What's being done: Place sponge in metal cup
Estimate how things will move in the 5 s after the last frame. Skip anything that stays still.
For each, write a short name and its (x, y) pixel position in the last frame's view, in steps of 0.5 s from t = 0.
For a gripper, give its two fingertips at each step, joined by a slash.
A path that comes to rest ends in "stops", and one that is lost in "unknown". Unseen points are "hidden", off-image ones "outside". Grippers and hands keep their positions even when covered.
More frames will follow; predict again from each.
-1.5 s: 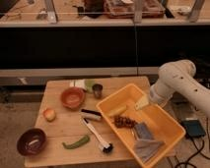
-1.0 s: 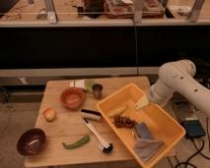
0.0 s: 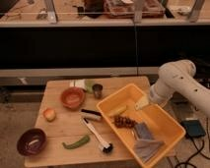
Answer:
robot's right gripper: (158, 106)/(137, 110) (158, 106)/(137, 110) (155, 108)/(133, 114) (153, 111)/(131, 116) (154, 114)/(132, 118) (154, 118)/(132, 122) (153, 122)/(131, 126) (154, 124)/(133, 127) (152, 125)/(136, 128) (152, 126)/(135, 129) (151, 128)/(135, 130)

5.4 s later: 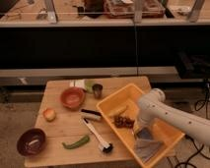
blue-gray sponge: (144, 132) (144, 132) (144, 132) (144, 133) (144, 133) (151, 124) (158, 115) (162, 103) (149, 88) (127, 78) (113, 79)
robot's right gripper: (150, 129)/(134, 132) (149, 130)/(133, 133) (147, 130)/(135, 133) (146, 131)/(137, 133) (147, 131)/(137, 132) (151, 126)/(141, 128) (160, 112)/(149, 114) (163, 99)/(152, 101) (150, 83)/(141, 85) (129, 74)/(120, 77) (109, 72)/(100, 75)

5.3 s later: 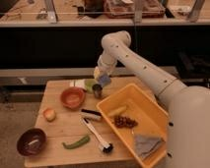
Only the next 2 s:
blue-gray sponge: (104, 79) (102, 84) (101, 86) stops
robot's right gripper: (105, 76)/(97, 79) (104, 81)/(96, 84) (102, 83)/(94, 86) (103, 82)/(92, 87) (106, 81)/(90, 88)

